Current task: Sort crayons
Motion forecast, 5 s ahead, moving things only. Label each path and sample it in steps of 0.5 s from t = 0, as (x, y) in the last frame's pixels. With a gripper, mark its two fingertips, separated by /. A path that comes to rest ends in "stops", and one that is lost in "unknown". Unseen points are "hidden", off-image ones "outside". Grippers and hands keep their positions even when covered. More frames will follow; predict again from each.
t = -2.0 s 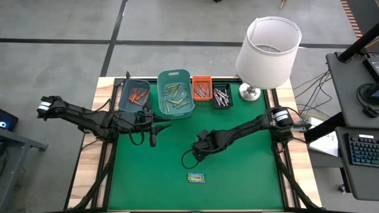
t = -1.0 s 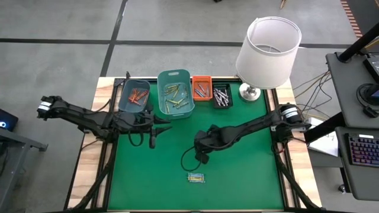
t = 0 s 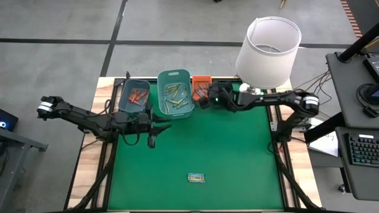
robot's left gripper: (172, 121)/(172, 125) (171, 119)/(172, 123) (171, 117)/(172, 121) (172, 121)/(173, 124) (179, 137)/(179, 140) (188, 156)/(188, 160) (193, 172)/(192, 176) (192, 176)/(192, 180) (188, 174)/(187, 178) (187, 171)/(187, 174) (188, 170)/(188, 174)
robot's right gripper: (208, 90)/(208, 90) (203, 83)/(203, 83) (200, 83)/(202, 82) (196, 90)/(199, 87) (195, 121)/(196, 117) (202, 152)/(203, 150) (211, 173)/(211, 172) (211, 179)/(210, 178) (208, 178)/(208, 177) stops

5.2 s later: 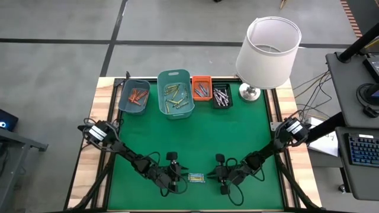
blue crayon: (196, 174) (196, 174) (195, 171) (194, 167) (194, 164) (193, 162) (191, 154) (188, 149) (187, 153) (188, 151) (189, 147)
robot's left gripper: (188, 169)/(188, 173) (189, 167)/(189, 170) (190, 169)/(190, 172) (191, 163)/(191, 167) (191, 161)/(192, 167) (191, 163)/(191, 163) (190, 156)/(190, 156) (182, 152)/(182, 152) (185, 154)/(185, 154) (186, 152)/(186, 152) (186, 150)/(186, 152)
robot's right gripper: (207, 177)/(207, 176) (206, 177)/(205, 176) (203, 172)/(203, 171) (202, 170)/(202, 169) (203, 170)/(203, 169) (203, 169)/(203, 168) (204, 165)/(204, 164) (198, 162)/(198, 161) (195, 155)/(195, 151) (190, 158)/(189, 149) (185, 152)/(185, 151)

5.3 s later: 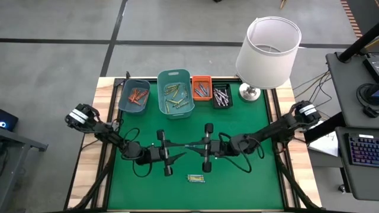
blue crayon: (190, 146) (200, 110) hidden hidden hidden (203, 91) stops
robot's left gripper: (185, 145)/(186, 152) (174, 126)/(180, 135) (165, 122)/(172, 129) (160, 118)/(168, 125) (157, 120)/(165, 127) (164, 130)/(171, 138) (181, 155)/(182, 165) (186, 167)/(186, 177) (192, 175)/(192, 185) (194, 171)/(194, 181) (194, 170)/(194, 179)
robot's right gripper: (186, 146)/(186, 146) (193, 108)/(193, 108) (199, 86)/(199, 86) (200, 84)/(202, 83) (194, 92)/(197, 89) (201, 124)/(203, 121) (211, 151)/(211, 147) (216, 168)/(216, 164) (218, 190)/(218, 186) (216, 191)/(216, 188) (214, 187)/(214, 184)

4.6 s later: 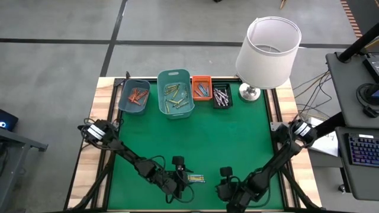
blue crayon: (196, 177) (196, 177) (196, 177) (196, 177) (196, 177) (196, 177) (196, 177) (196, 177) (196, 176) (196, 171) (196, 166)
robot's left gripper: (193, 172)/(193, 182) (194, 169)/(194, 178) (195, 169)/(195, 178) (195, 168)/(196, 177) (196, 163)/(197, 172) (199, 164)/(198, 173) (198, 168)/(197, 176) (197, 168)/(197, 176) (195, 167)/(195, 175) (195, 165)/(195, 173) (193, 162)/(194, 167)
robot's right gripper: (217, 191)/(216, 187) (214, 186)/(213, 183) (213, 182)/(212, 179) (214, 180)/(213, 177) (212, 174)/(211, 171) (211, 174)/(210, 171) (213, 179)/(213, 176) stops

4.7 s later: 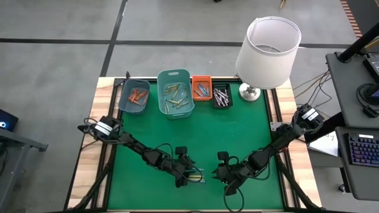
blue crayon: (196, 169) (196, 164) (192, 162) (188, 159) (184, 157) (185, 157) (186, 156) (190, 147) (199, 115) (201, 87) (201, 90)
robot's left gripper: (194, 163)/(195, 171) (193, 163)/(193, 164) (198, 155)/(198, 155) (190, 153)/(190, 153) (185, 157)/(185, 157) (185, 157)/(185, 157) (185, 156)/(185, 156) (184, 149)/(185, 155) (179, 139)/(182, 147) (177, 136)/(180, 143) (176, 135)/(180, 142)
robot's right gripper: (213, 177)/(212, 174) (213, 177)/(212, 174) (207, 168)/(207, 164) (203, 170)/(203, 167) (194, 161)/(194, 158) (191, 162)/(190, 154) (185, 158)/(185, 152) (185, 151)/(185, 150) (194, 113)/(194, 113) (200, 85)/(200, 84) (199, 86)/(200, 86)

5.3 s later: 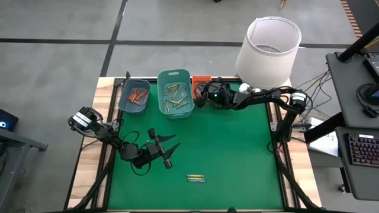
robot's left gripper: (176, 135)/(180, 142) (176, 136)/(180, 143) (185, 150)/(187, 157) (189, 167)/(189, 175) (190, 169)/(190, 176) (191, 170)/(191, 177) (191, 168)/(192, 176) (191, 168)/(192, 176) (191, 168)/(192, 176) (191, 167)/(192, 174) (192, 163)/(193, 170)
robot's right gripper: (199, 87)/(201, 86) (196, 90)/(200, 86) (199, 120)/(201, 116) (206, 164)/(206, 159) (203, 178)/(203, 173) (201, 177)/(201, 172) stops

